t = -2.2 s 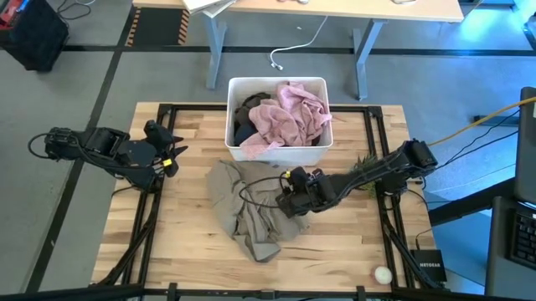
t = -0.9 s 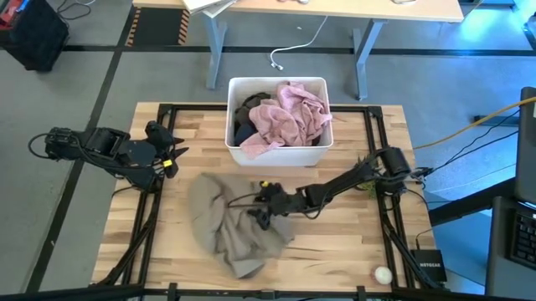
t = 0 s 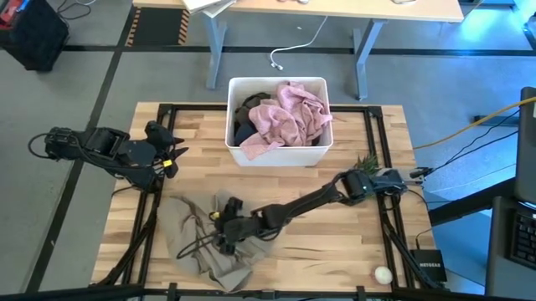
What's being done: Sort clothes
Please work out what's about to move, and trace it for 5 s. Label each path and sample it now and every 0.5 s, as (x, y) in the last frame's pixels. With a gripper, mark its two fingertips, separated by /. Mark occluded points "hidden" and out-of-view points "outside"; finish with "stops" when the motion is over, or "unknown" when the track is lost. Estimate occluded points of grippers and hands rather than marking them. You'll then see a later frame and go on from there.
gray-beige garment: (214, 238) (217, 240) (223, 209) (229, 178) (235, 146) (270, 111) (289, 94) (285, 102) (281, 111) (277, 108) (276, 110)
robot's right gripper: (211, 235)/(215, 217) (229, 234)/(231, 222) (231, 216)/(231, 214) (232, 182)/(233, 181) (249, 133)/(251, 131) (289, 68)/(292, 67) (284, 88)/(286, 87) (283, 123)/(286, 122) (274, 116)/(285, 111) (274, 75)/(287, 75) (257, 121)/(268, 119)

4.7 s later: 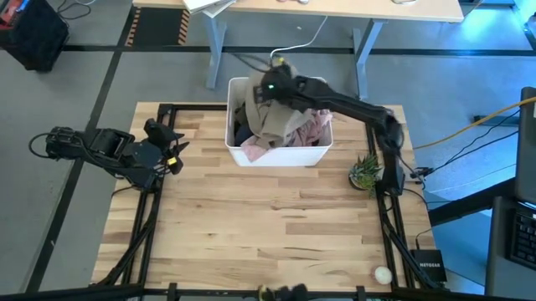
white laundry bin: (279, 122) (281, 129) (283, 134) stops
robot's left gripper: (185, 135)/(190, 142) (185, 135)/(190, 142) (184, 133)/(188, 139) (187, 142)/(191, 150) (189, 158)/(189, 163) (198, 163)/(198, 169) (203, 178)/(202, 184) (201, 176)/(200, 182) (201, 170)/(201, 176) (201, 186)/(199, 192) (208, 165)/(207, 170)
robot's right gripper: (266, 85)/(278, 84) (257, 131)/(268, 128) (258, 106)/(270, 101) (260, 127)/(269, 116) (270, 146)/(277, 133) (291, 173)/(293, 161) (307, 192)/(305, 179) (332, 188)/(327, 176) stops

